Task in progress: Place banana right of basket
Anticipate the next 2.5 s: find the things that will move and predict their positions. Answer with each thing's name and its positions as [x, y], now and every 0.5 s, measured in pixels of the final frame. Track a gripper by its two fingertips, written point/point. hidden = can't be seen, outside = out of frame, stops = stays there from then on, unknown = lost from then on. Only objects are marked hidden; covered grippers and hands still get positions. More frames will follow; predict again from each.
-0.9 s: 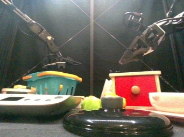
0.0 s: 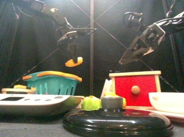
yellow toy banana: [74, 63] [81, 76] [85, 83] [86, 88] [87, 99] hidden
left gripper: [76, 63]/[73, 62] [83, 77]/[80, 76] [86, 84]/[83, 83] [87, 88]/[85, 87] [89, 89]/[85, 88] [91, 88]/[87, 87]

